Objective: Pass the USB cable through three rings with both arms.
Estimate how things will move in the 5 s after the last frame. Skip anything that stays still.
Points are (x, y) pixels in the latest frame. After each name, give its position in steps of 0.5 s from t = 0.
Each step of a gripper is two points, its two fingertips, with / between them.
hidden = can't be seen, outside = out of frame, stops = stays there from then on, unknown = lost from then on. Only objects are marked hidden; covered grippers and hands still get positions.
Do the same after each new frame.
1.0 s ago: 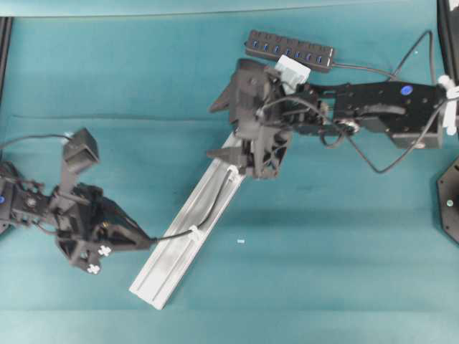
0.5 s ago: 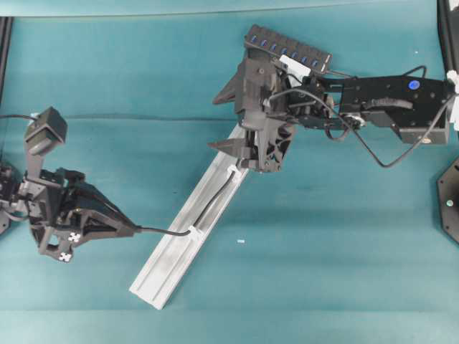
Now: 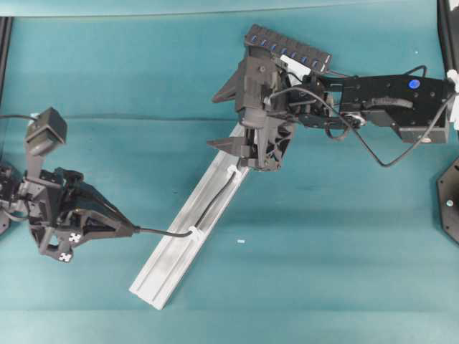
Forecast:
robot's left gripper: (131, 223)/(131, 226) (132, 210)/(135, 241) (137, 196)/(139, 232) (143, 182)/(142, 227) (138, 161)/(135, 212) (116, 135)/(110, 190) (97, 126)/(91, 183) (81, 122)/(74, 179) (78, 121)/(71, 179) (78, 124)/(72, 180) (79, 128)/(74, 183)
robot's right gripper: (211, 145)/(216, 94) (211, 145)/(216, 94) (212, 149)/(220, 100) (207, 156)/(214, 103) (214, 163)/(219, 108) (221, 157)/(227, 101) (245, 151)/(251, 92) (278, 149)/(284, 90) (296, 141)/(304, 85) (305, 138)/(314, 84) (319, 143)/(326, 88)

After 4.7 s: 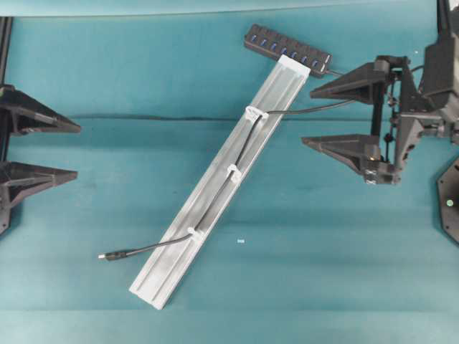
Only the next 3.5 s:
robot's left gripper: (78, 125)/(71, 180) (79, 128)/(73, 183) (74, 116)/(65, 174) (74, 115)/(63, 173) (69, 113)/(58, 172) (68, 112)/(56, 171) (74, 115)/(63, 173) (76, 113)/(65, 172)
robot's right gripper: (308, 143)/(316, 89) (325, 141)/(332, 86) (325, 158)/(327, 99) (342, 170)/(341, 109) (369, 172)/(366, 111) (369, 173)/(366, 112) (338, 173)/(336, 111) (339, 176)/(336, 114)

